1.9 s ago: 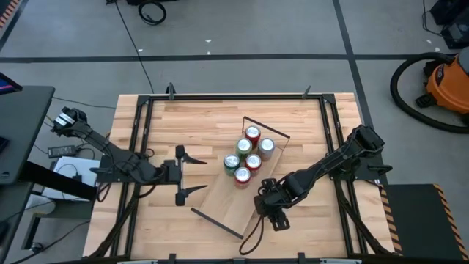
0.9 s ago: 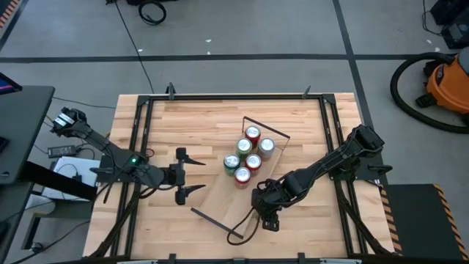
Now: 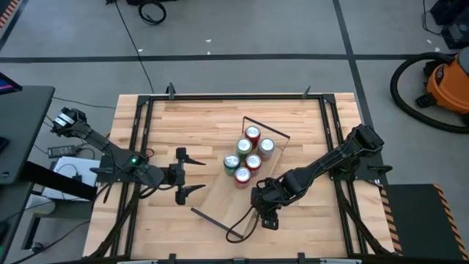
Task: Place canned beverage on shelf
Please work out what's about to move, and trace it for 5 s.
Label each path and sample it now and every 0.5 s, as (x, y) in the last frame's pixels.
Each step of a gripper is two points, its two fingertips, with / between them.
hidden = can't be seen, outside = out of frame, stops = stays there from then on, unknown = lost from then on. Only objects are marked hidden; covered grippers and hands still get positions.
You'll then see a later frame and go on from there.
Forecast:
robot's right gripper: (262, 217)/(264, 204) (263, 219)/(265, 207) (257, 215)/(259, 201) (250, 210)/(253, 196) (242, 206)/(245, 193) (241, 206)/(244, 192) (243, 202)/(246, 189) (242, 205)/(244, 189) (241, 206)/(244, 190) (241, 203)/(246, 188) (243, 205)/(248, 191)

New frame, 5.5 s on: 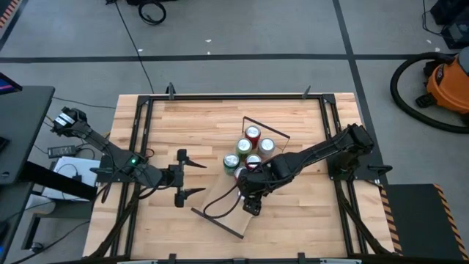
silver can with blue tab: (244, 196) (245, 196) (244, 196) (243, 196) (240, 194) (237, 193) stops
robot's left gripper: (207, 168)/(206, 189) (207, 168)/(206, 189) (207, 168)/(205, 189) (207, 168)/(205, 189) (207, 168)/(205, 189) (207, 168)/(205, 189) (207, 168)/(205, 189) (207, 168)/(205, 189) (204, 177)/(199, 199) (191, 155)/(187, 178) (184, 140)/(183, 160)
robot's right gripper: (247, 204)/(253, 189) (260, 209)/(263, 192) (257, 217)/(260, 200) (250, 215)/(254, 200) (244, 214)/(248, 198) (240, 211)/(244, 196) (239, 210)/(243, 196) (241, 210)/(245, 195) (261, 197)/(265, 181) (282, 160)/(283, 147) (309, 141)/(308, 130)

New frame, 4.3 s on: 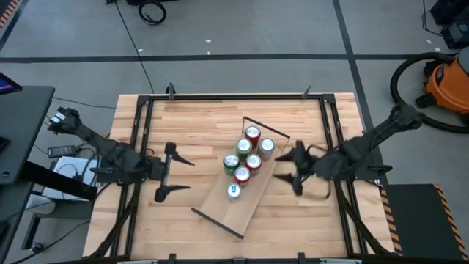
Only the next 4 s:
robot's left gripper: (195, 166)/(191, 188) (187, 144)/(185, 166) (184, 138)/(183, 157) (184, 143)/(183, 161) stops
robot's right gripper: (272, 176)/(274, 161) (300, 146)/(300, 134) (306, 142)/(306, 130) (299, 140)/(300, 130) stops

